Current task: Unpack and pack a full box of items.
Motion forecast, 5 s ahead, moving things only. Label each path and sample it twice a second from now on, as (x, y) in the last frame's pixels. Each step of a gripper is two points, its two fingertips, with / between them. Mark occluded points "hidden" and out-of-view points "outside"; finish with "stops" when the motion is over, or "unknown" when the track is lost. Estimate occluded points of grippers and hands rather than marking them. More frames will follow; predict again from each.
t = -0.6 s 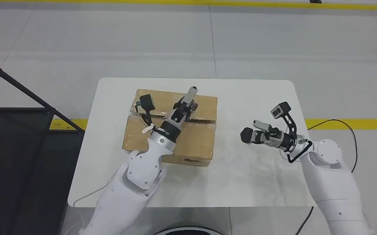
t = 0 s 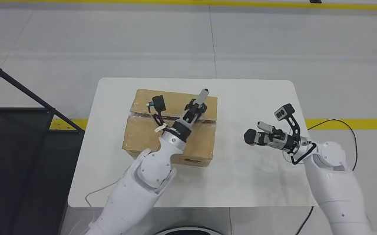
robot's left gripper: (199, 103)/(206, 90) (200, 98)/(205, 85) (155, 77)/(146, 64) (100, 108)/(88, 97) (115, 125)/(103, 114) (117, 126)/(105, 115) (119, 124)/(107, 113) (118, 116)/(103, 107) (158, 116)/(145, 100) (179, 118)/(183, 102) (164, 114)/(168, 97)
robot's right gripper: (259, 122)/(244, 135) (259, 121)/(244, 134) (249, 104)/(232, 115) (234, 97)/(218, 112) (180, 99)/(178, 118) (173, 101)/(175, 121) (183, 104)/(187, 124) (204, 106)/(203, 125) (211, 110)/(208, 129) stops

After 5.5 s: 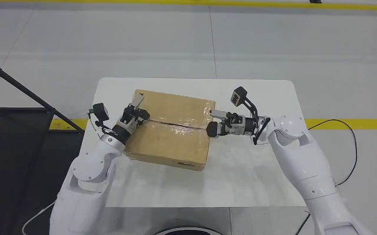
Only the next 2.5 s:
taped cardboard box: (167, 130) (167, 130) (167, 130) (168, 131) (174, 132) (175, 133)
robot's left gripper: (143, 113)/(141, 94) (129, 110)/(121, 90) (104, 110)/(90, 90) (118, 122)/(108, 103) (127, 126)/(117, 107) (104, 121)/(86, 104)
robot's right gripper: (211, 111)/(207, 130) (211, 110)/(207, 129) (218, 111)/(212, 130) (217, 115)/(212, 134) (237, 104)/(225, 122) (268, 99)/(251, 113)

